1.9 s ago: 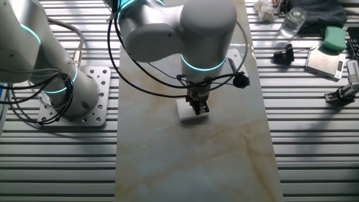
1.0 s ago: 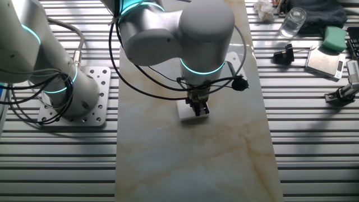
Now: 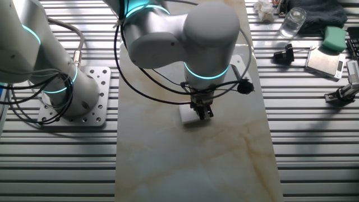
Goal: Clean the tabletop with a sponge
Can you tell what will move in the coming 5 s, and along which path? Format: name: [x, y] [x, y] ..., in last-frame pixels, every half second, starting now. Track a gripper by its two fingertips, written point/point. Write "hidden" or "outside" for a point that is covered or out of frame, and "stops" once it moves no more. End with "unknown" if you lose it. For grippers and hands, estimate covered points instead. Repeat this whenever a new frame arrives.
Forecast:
gripper: [199, 113]/[199, 113] [202, 115]/[202, 115] [201, 112]/[201, 112] [200, 111]/[200, 111] [198, 110]/[198, 110] [197, 108]/[197, 108] [197, 104]/[197, 104] [197, 104]/[197, 104] [196, 103]/[197, 106] stops

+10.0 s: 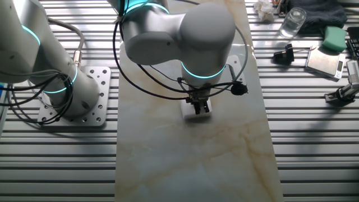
white sponge: [196, 108] [196, 108] [196, 108] [196, 108] [194, 104] [191, 98] [189, 93] [189, 88] [189, 83] [189, 79] [191, 79]
gripper: [197, 105]/[197, 105] [196, 105]/[196, 105] [196, 105]/[196, 105] [196, 104]/[196, 105] [193, 99]/[193, 100] [190, 96]/[190, 96] [189, 90]/[189, 90] [189, 84]/[189, 84] [189, 76]/[189, 76] stops

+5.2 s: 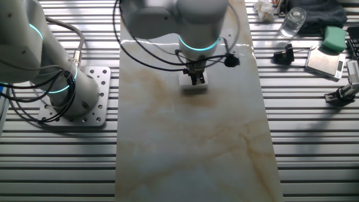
white sponge: [193, 80] [199, 83] [199, 84] [195, 82] [191, 81] [187, 79] stops
gripper: [194, 77]/[194, 77] [200, 81]/[200, 81] [199, 81]/[199, 81] [196, 80]/[196, 80] [190, 78]/[190, 78] [186, 75]/[186, 75] stops

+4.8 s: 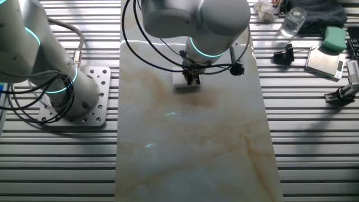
white sponge: [187, 79] [184, 79] [179, 76] [178, 75] [176, 73] [174, 76] [174, 83] stops
gripper: [186, 76]/[186, 76] [182, 76]/[182, 76] [178, 73]/[178, 73] [175, 69]/[175, 69] [176, 69]/[176, 69] [174, 73]/[174, 74] [174, 79]/[174, 79] stops

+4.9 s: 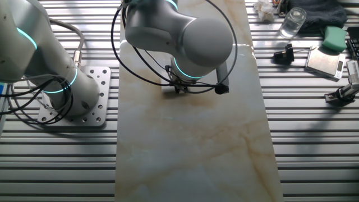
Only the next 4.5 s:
white sponge: [174, 85] [174, 85] [174, 85] [174, 85] [174, 81] [172, 74] [170, 69] [168, 65] [170, 68] [172, 72]
gripper: [175, 80]/[175, 80] [175, 80]/[175, 80] [175, 80]/[175, 80] [175, 80]/[175, 80] [174, 75]/[174, 75] [172, 69]/[172, 69] [170, 63]/[170, 63] [169, 61]/[169, 61] [171, 65]/[171, 65] [172, 68]/[172, 68]

